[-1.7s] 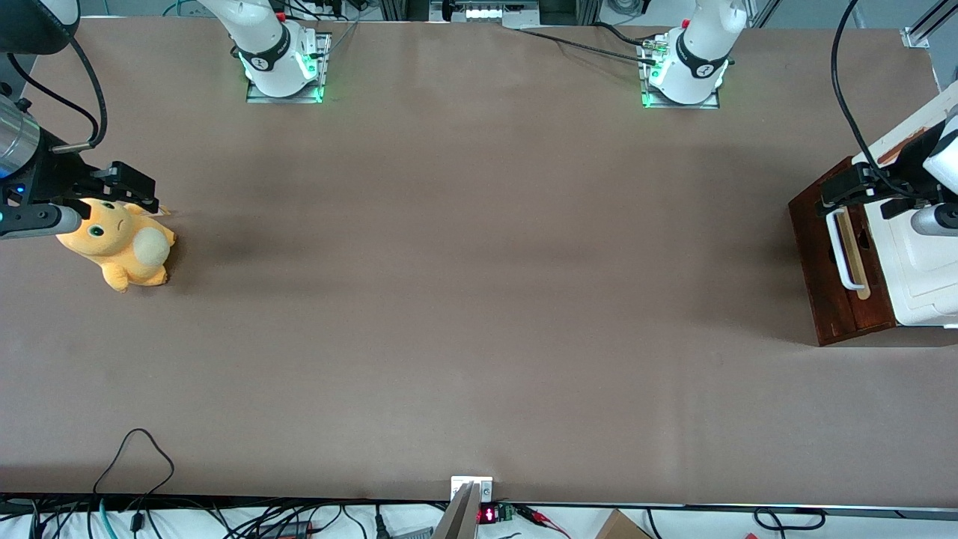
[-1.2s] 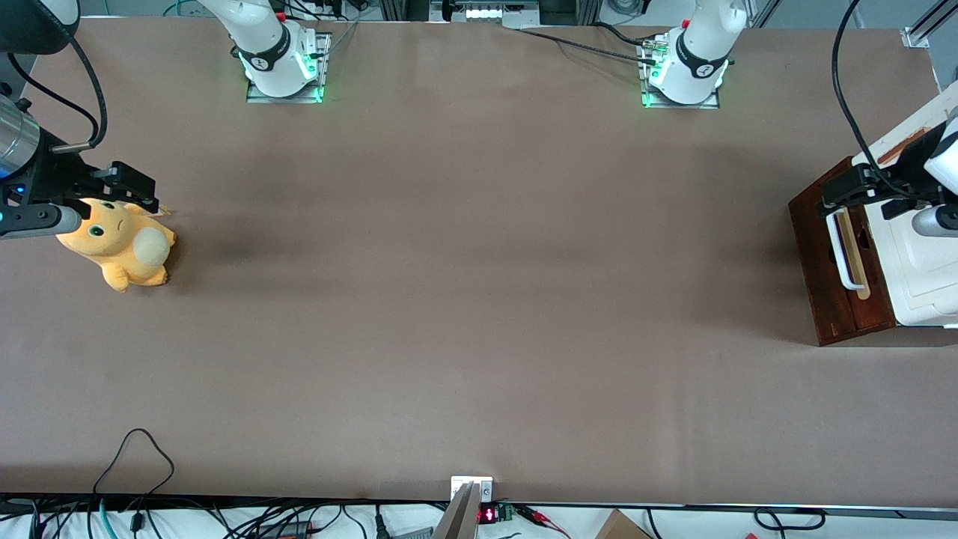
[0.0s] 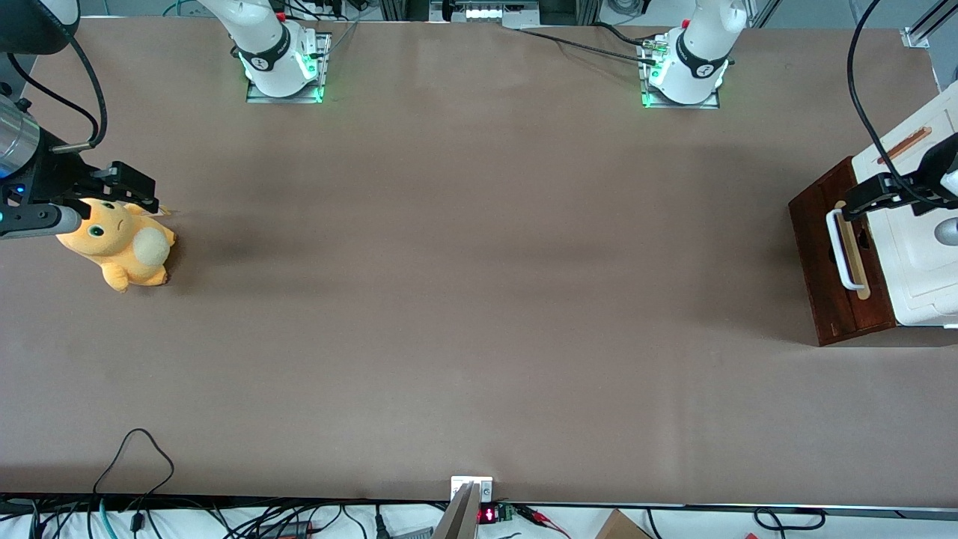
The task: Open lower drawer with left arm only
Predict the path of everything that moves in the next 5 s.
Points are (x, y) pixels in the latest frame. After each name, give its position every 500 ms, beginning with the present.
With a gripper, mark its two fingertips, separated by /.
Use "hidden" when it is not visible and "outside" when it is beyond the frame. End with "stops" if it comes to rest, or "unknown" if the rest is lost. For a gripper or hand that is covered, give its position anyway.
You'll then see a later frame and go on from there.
gripper: (845, 215)/(909, 211) (844, 212)/(913, 206) (801, 222)/(865, 221) (791, 227)/(843, 225) (788, 228)/(830, 224) (792, 233)/(831, 228) (791, 236)/(828, 229) (790, 236)/(826, 231) (799, 238)/(836, 232) (816, 244)/(852, 239) (815, 246)/(850, 241)

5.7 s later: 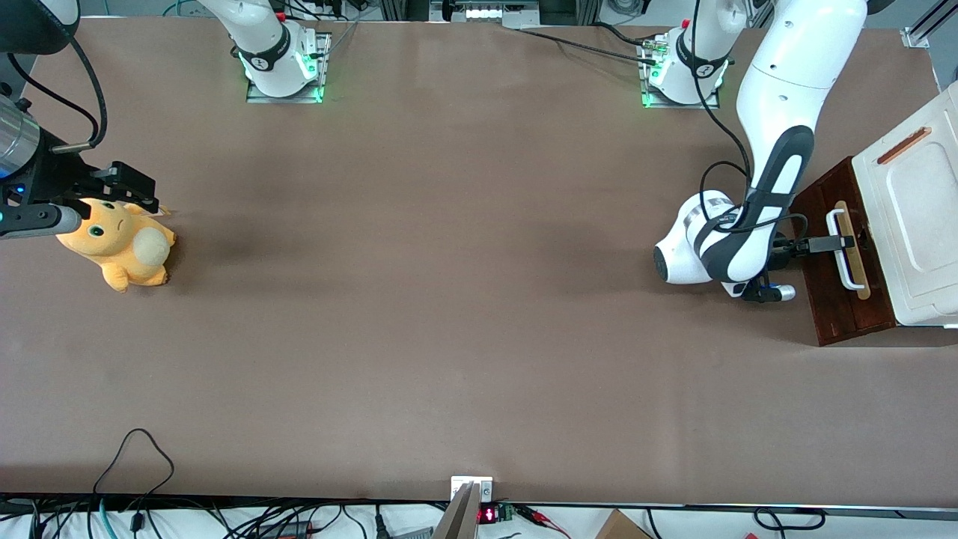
gripper: (819, 246)/(853, 241) (817, 245)/(851, 242) (816, 244)/(849, 241) (823, 243)/(857, 239) (828, 244)/(860, 241) (830, 245)/(861, 241) (838, 244)/(863, 241) stops

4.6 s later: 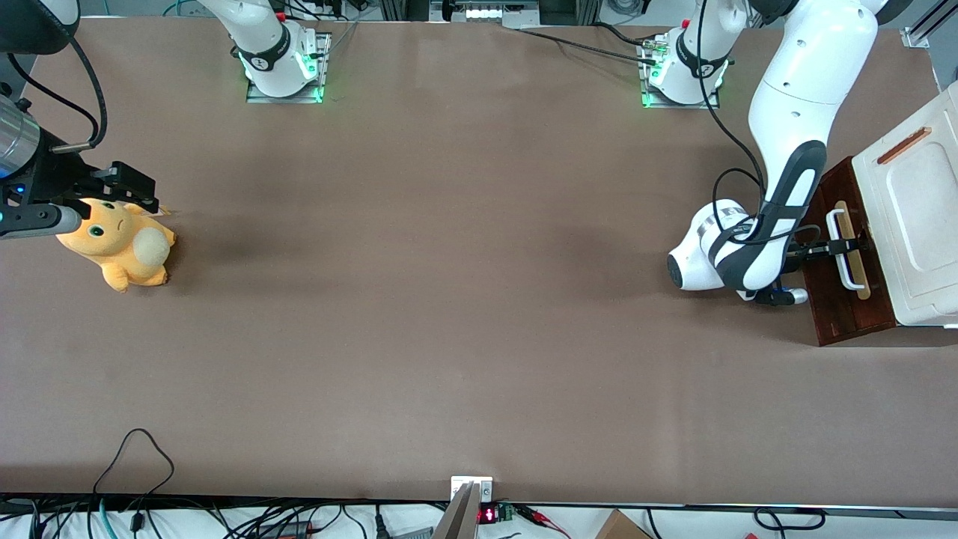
wooden lower drawer with white handle: (877, 249) (877, 249) (877, 249) (877, 249) (877, 249) (875, 249) (870, 249) (868, 249) (862, 249) (856, 249) (853, 249)
gripper: (843, 245)/(858, 243) (844, 245)/(857, 244) (845, 245)/(857, 243) (846, 245)/(855, 244) (846, 245)/(855, 244) (846, 245)/(854, 244) (837, 246)/(845, 245) (835, 246)/(843, 245) (827, 247)/(835, 245) (820, 245)/(828, 243) (817, 245)/(824, 243)

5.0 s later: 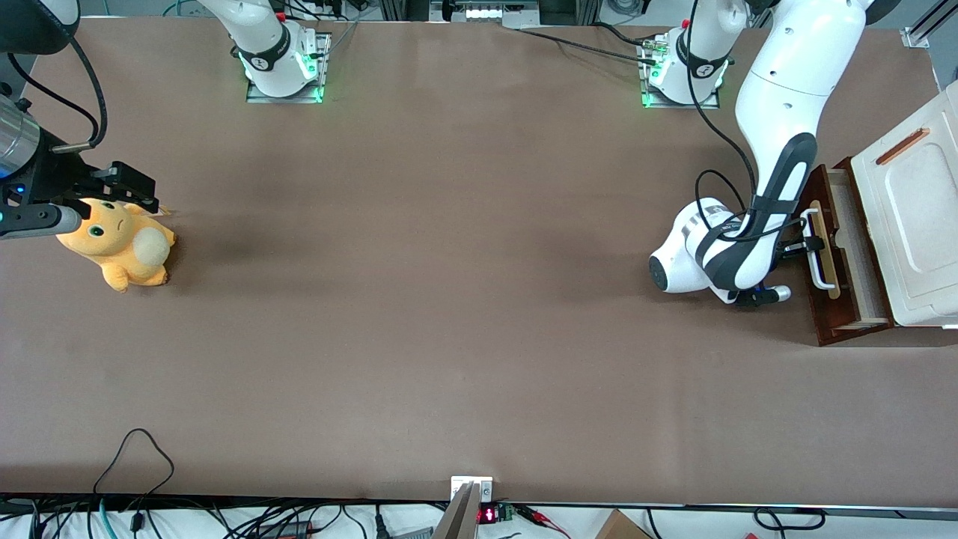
wooden lower drawer with white handle: (853, 249) (849, 249) (845, 249) (841, 249) (839, 249) stops
gripper: (817, 245)/(824, 243) (814, 245)/(820, 243) (807, 245)/(813, 243) (802, 244)/(809, 242) (800, 244)/(806, 242) (798, 244)/(804, 242) (791, 243)/(797, 241) (788, 242)/(797, 239) (770, 244)/(803, 234) (759, 247)/(796, 236) (758, 249)/(807, 238)

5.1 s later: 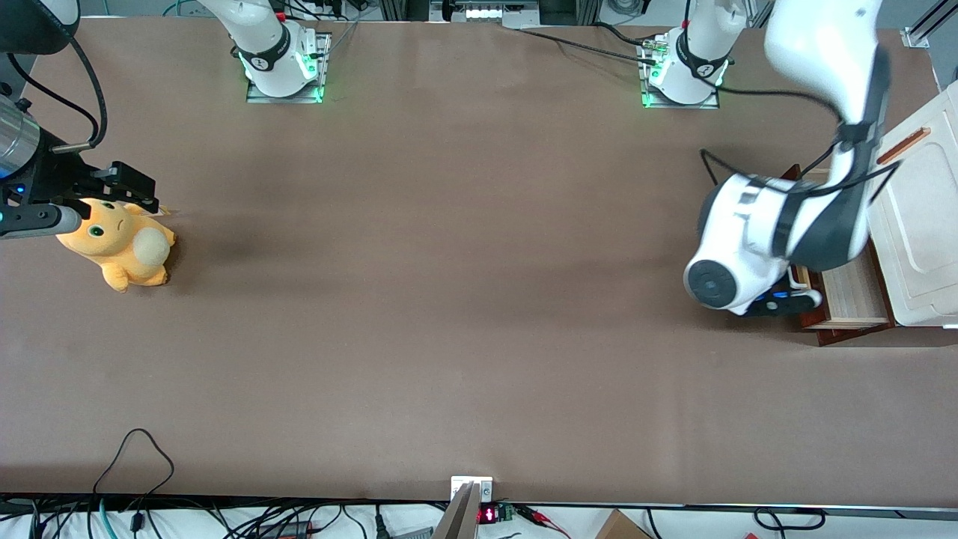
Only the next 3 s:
gripper: (765, 246)/(817, 236) (812, 226)/(876, 218) (839, 227)/(899, 217) (798, 238)/(856, 235) (804, 242)/(864, 238) (817, 245)/(878, 244) (827, 226)/(889, 224)

